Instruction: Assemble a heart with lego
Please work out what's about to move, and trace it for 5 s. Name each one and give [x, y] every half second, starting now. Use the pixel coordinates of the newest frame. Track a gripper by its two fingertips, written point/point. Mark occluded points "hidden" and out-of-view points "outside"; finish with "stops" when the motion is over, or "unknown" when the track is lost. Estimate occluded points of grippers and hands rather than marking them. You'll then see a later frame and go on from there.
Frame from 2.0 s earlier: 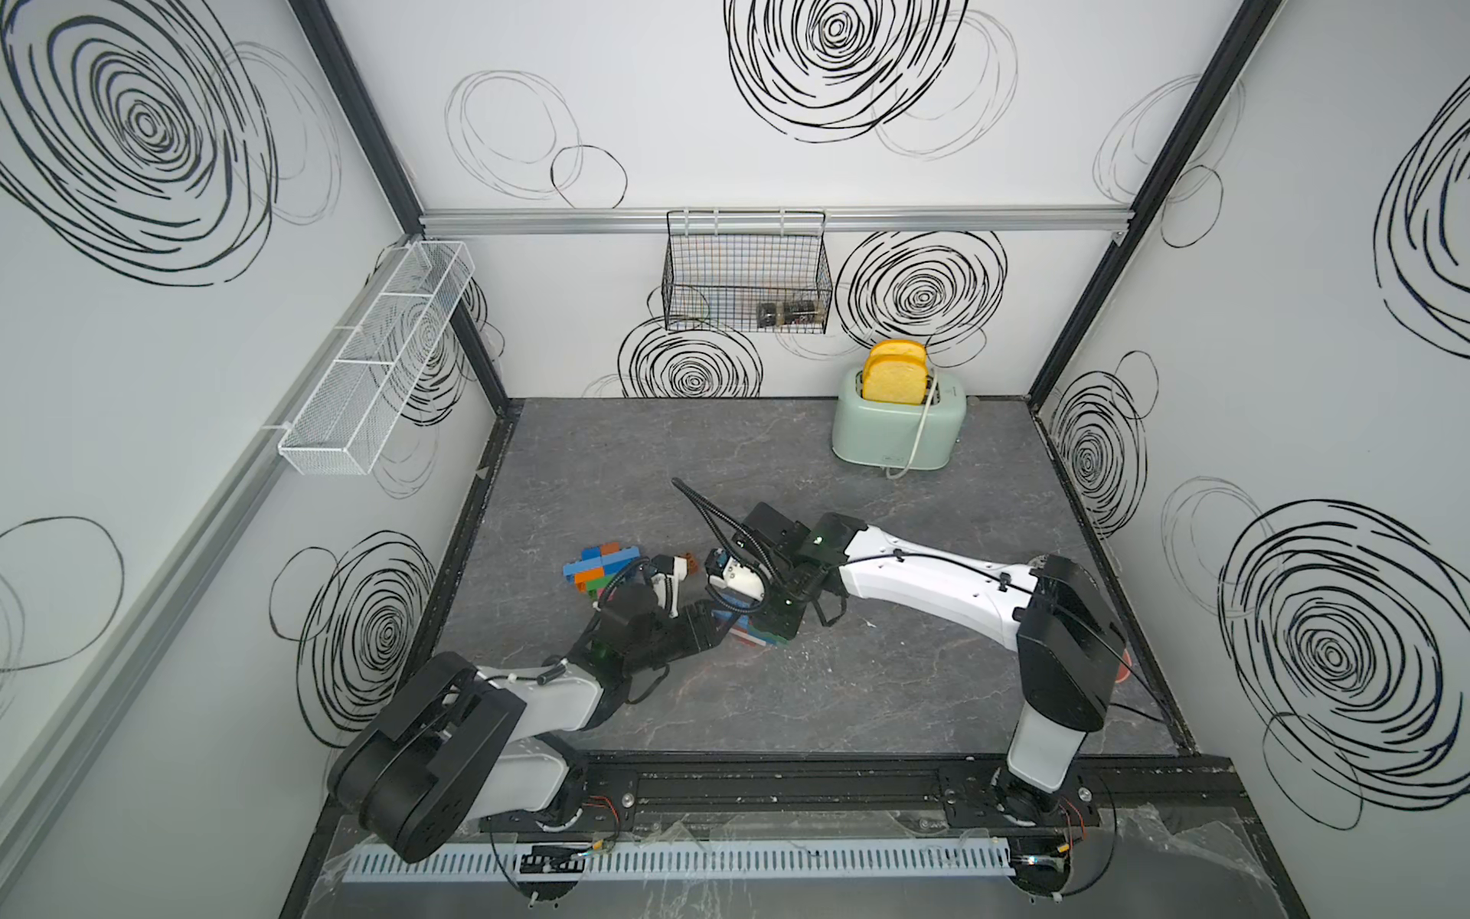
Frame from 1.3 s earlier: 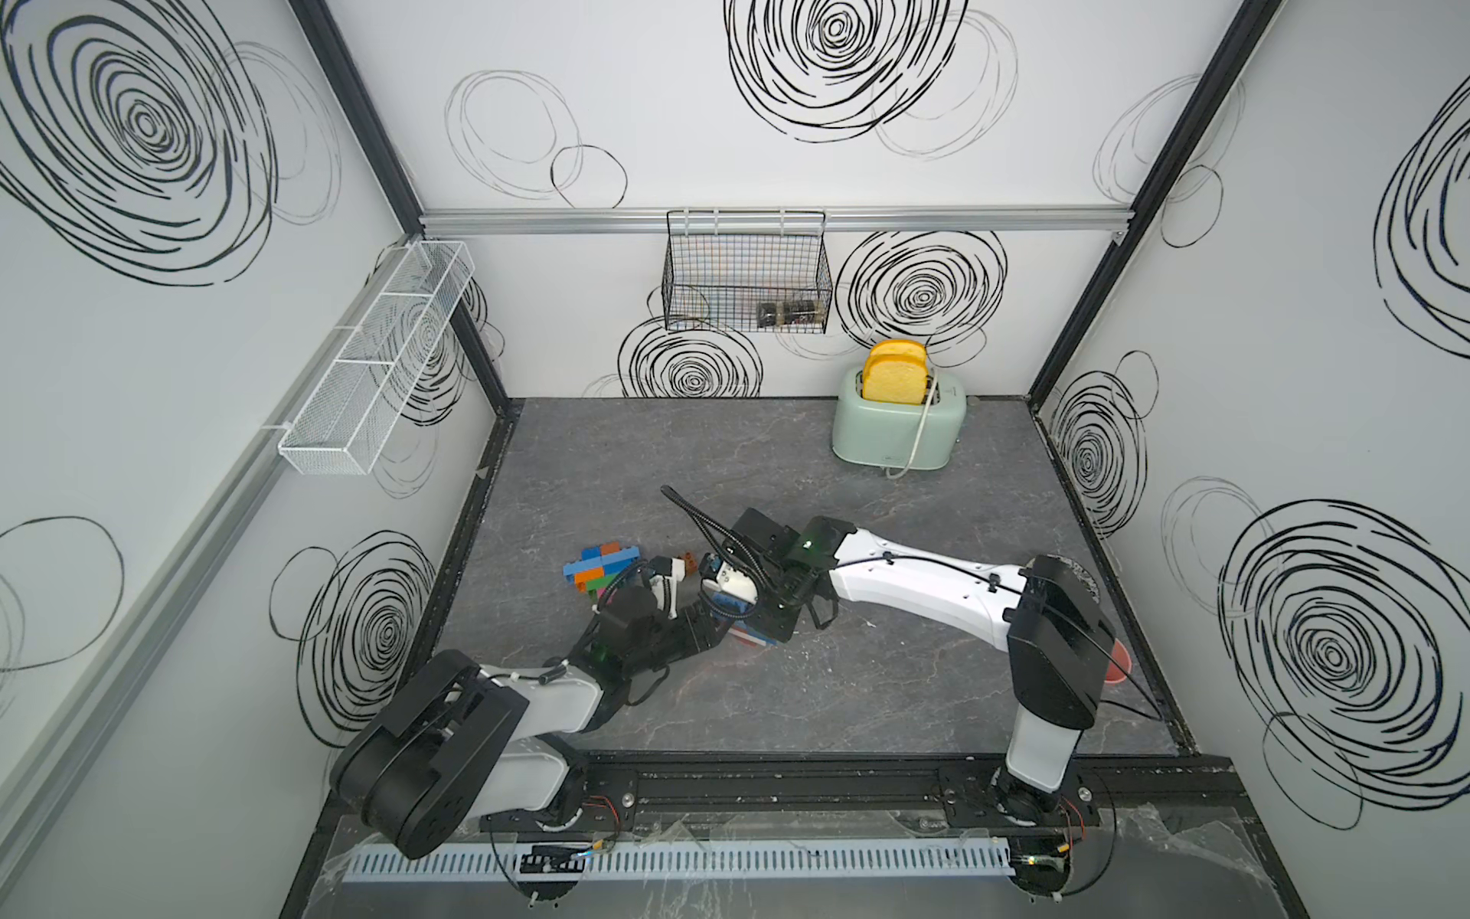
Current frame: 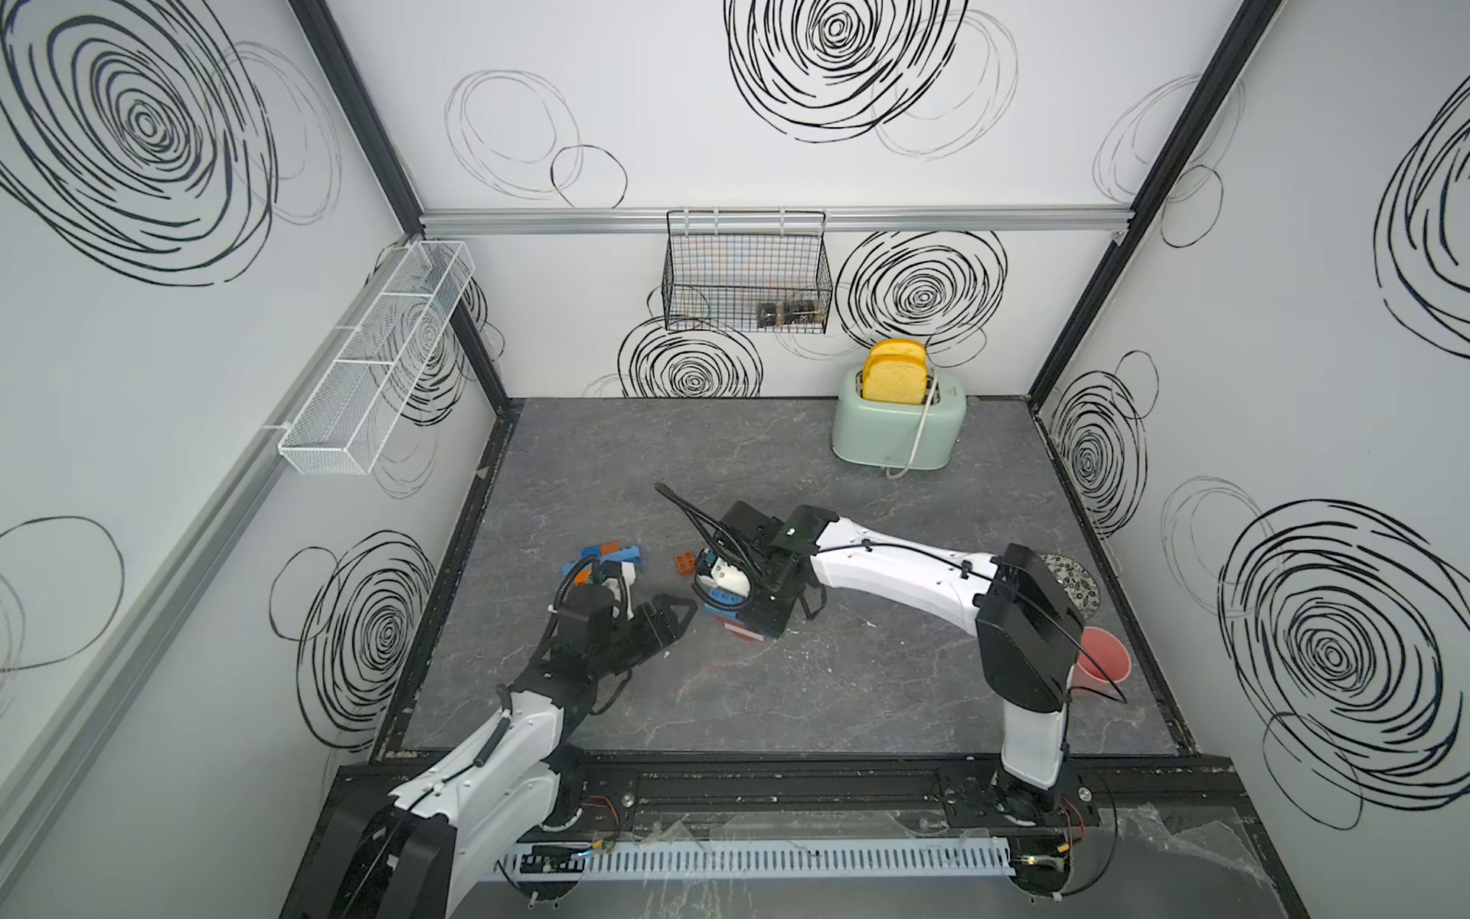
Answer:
small orange lego brick: [687, 563] hidden hidden hidden hidden hidden hidden hidden [861, 655] [861, 655] hidden
left gripper: [687, 618]/[675, 600] [693, 588]/[684, 571] [703, 568]/[694, 549] [703, 572]/[695, 554] [706, 565]/[687, 561] [735, 557]/[717, 552] [828, 611]/[813, 605] [865, 641]/[850, 633] [870, 652]/[856, 642] [812, 592]/[821, 570] [727, 582]/[731, 561]
right gripper: [749, 625]/[758, 609] [753, 592]/[765, 579] [796, 577]/[810, 564] [813, 583]/[829, 572] [813, 581]/[830, 569] [836, 572]/[849, 557] [903, 553]/[907, 536] [926, 548]/[926, 529] [921, 553]/[921, 535] [860, 613]/[860, 597] [837, 661]/[843, 642]

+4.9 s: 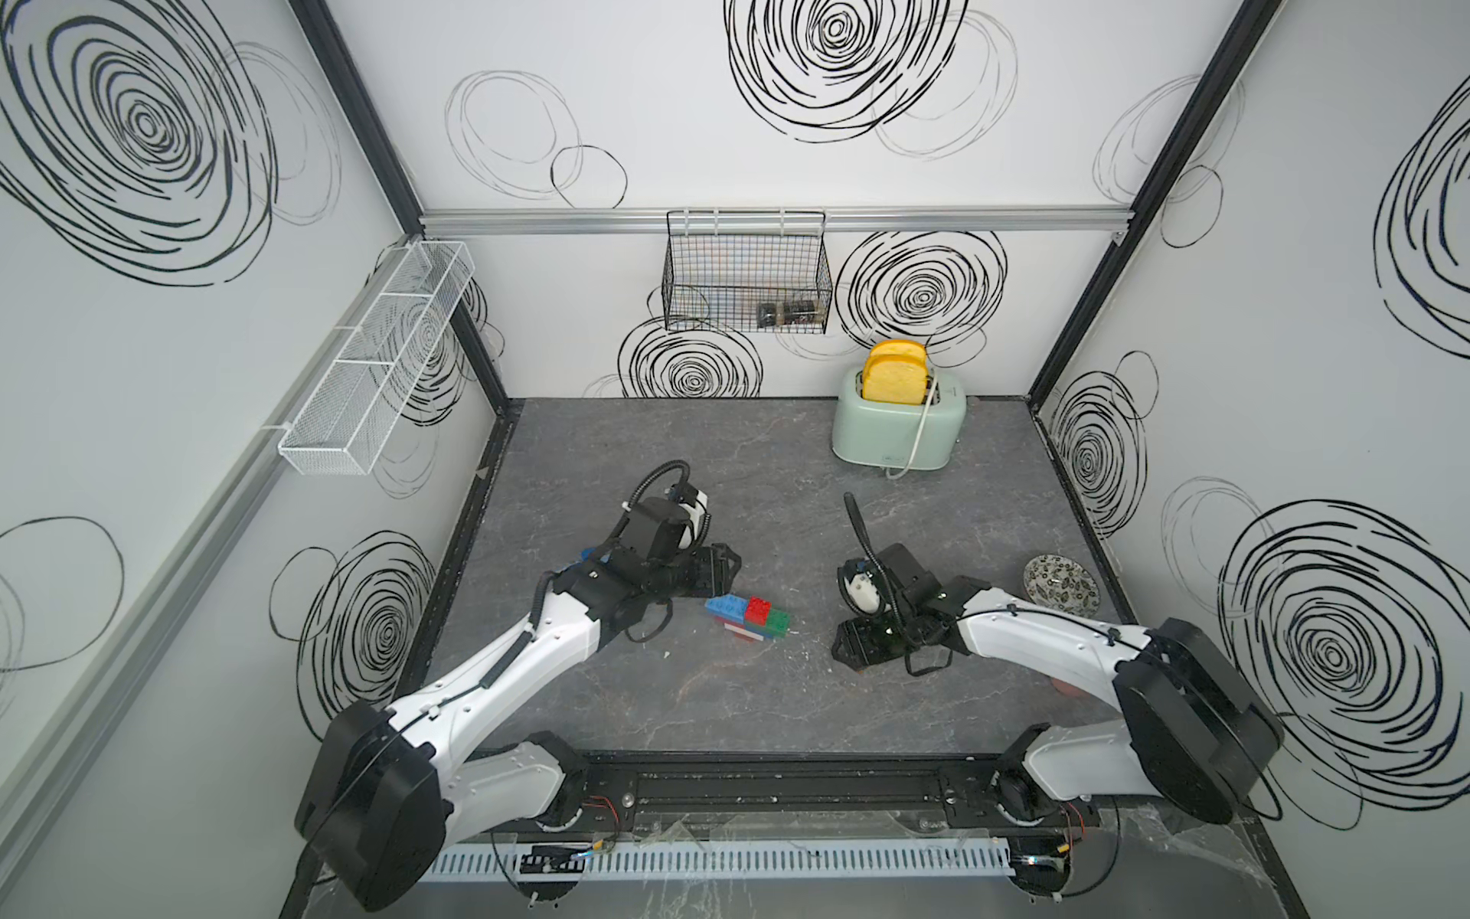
left gripper: [733, 579]/[737, 558] [712, 590]/[714, 570] [710, 590]/[712, 570] [702, 592]/[704, 572] [695, 603]/[697, 582] [689, 604]/[690, 584] [691, 604]/[691, 584] [705, 606]/[706, 585] stops
right gripper: [836, 657]/[843, 639] [841, 673]/[843, 652] [843, 677]/[845, 657] [815, 630]/[825, 615] [759, 583]/[773, 571] [731, 596]/[744, 582] [721, 604]/[735, 590] [727, 600]/[740, 588] [735, 603]/[748, 590] [735, 612]/[748, 598] [732, 616]/[745, 602]

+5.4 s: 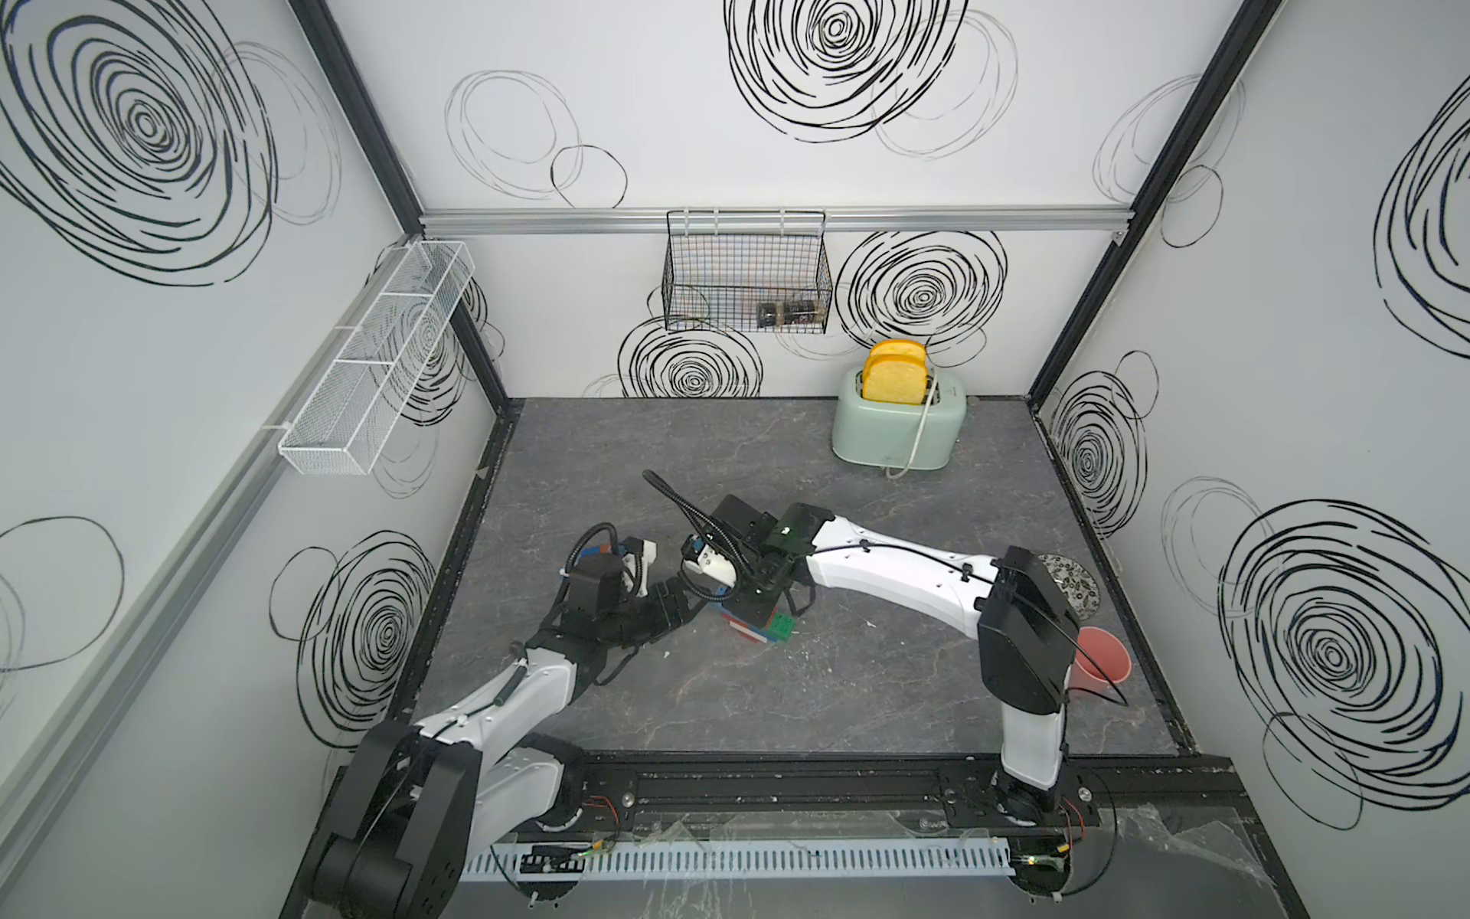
left gripper: [705, 609]/[703, 588] [714, 611]/[712, 591] [724, 613]/[721, 593] [728, 613]/[724, 593] [724, 613]/[721, 592] [707, 610]/[709, 590] [694, 609]/[698, 590] [673, 609]/[680, 588] [668, 602]/[675, 581] [664, 595]/[670, 571] [668, 581]/[668, 556]
right gripper: [730, 616]/[744, 602] [734, 614]/[748, 601] [737, 613]/[751, 600] [740, 613]/[754, 600] [742, 614]/[756, 601] [744, 618]/[758, 604] [751, 625]/[765, 611] [758, 630]/[769, 613] [753, 631]/[760, 611] [756, 627]/[758, 604] [789, 604]/[783, 579]

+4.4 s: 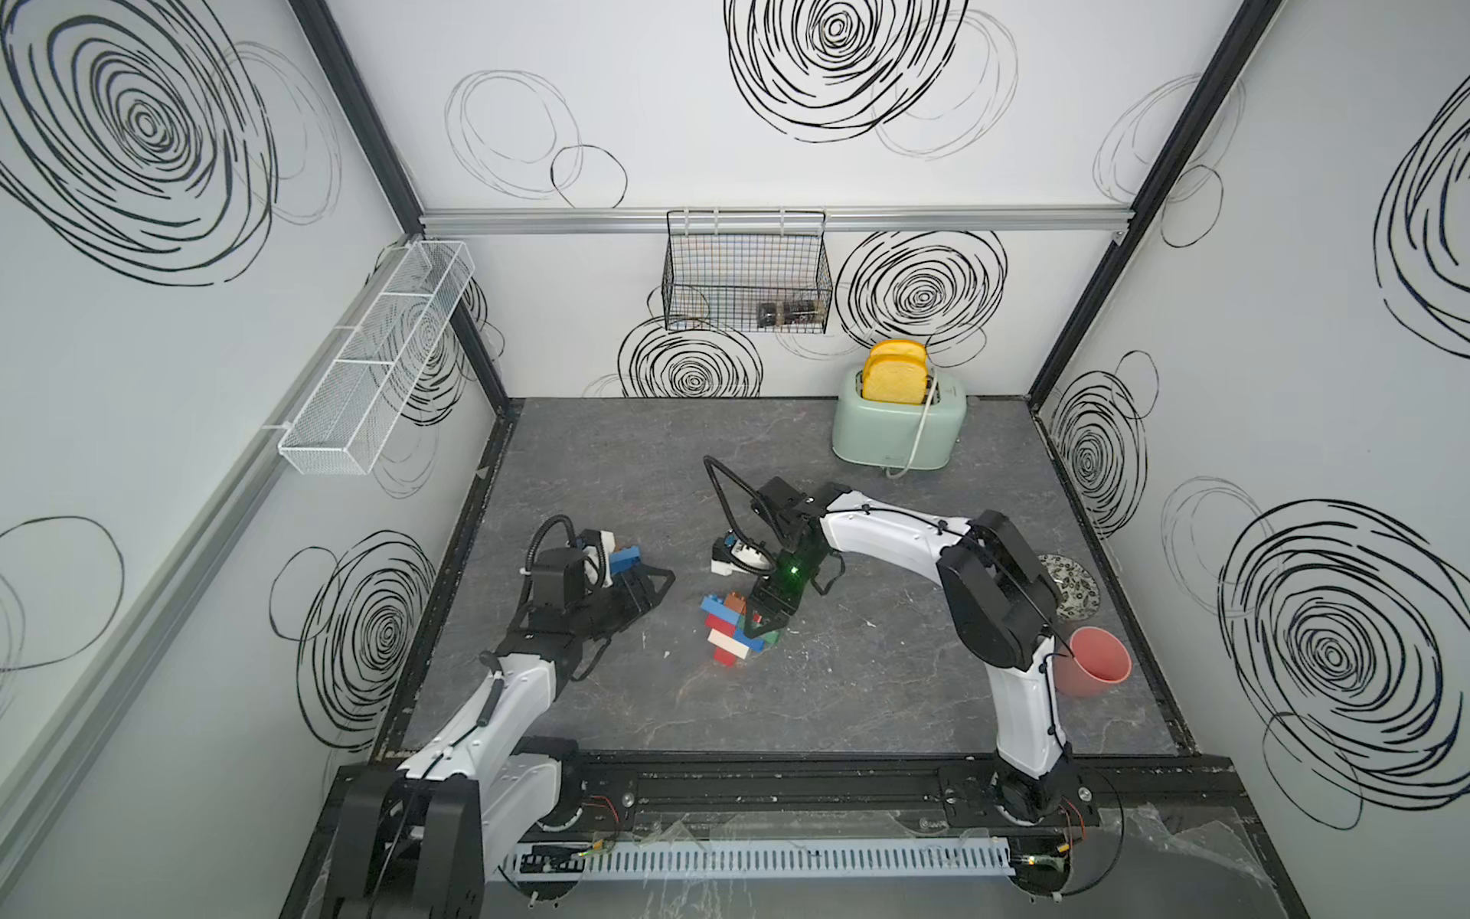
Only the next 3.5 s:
left gripper: [664, 597]/[671, 574] [667, 584]/[669, 559] [670, 570]/[666, 543] [622, 554]/[606, 522] [621, 563]/[605, 525] [634, 571]/[621, 526] [635, 565]/[621, 516] [632, 565]/[618, 515]
right gripper: [749, 632]/[753, 609] [782, 609]/[778, 584] [816, 586]/[803, 559] [899, 551]/[898, 516] [932, 554]/[941, 515] [948, 561]/[961, 519] stops

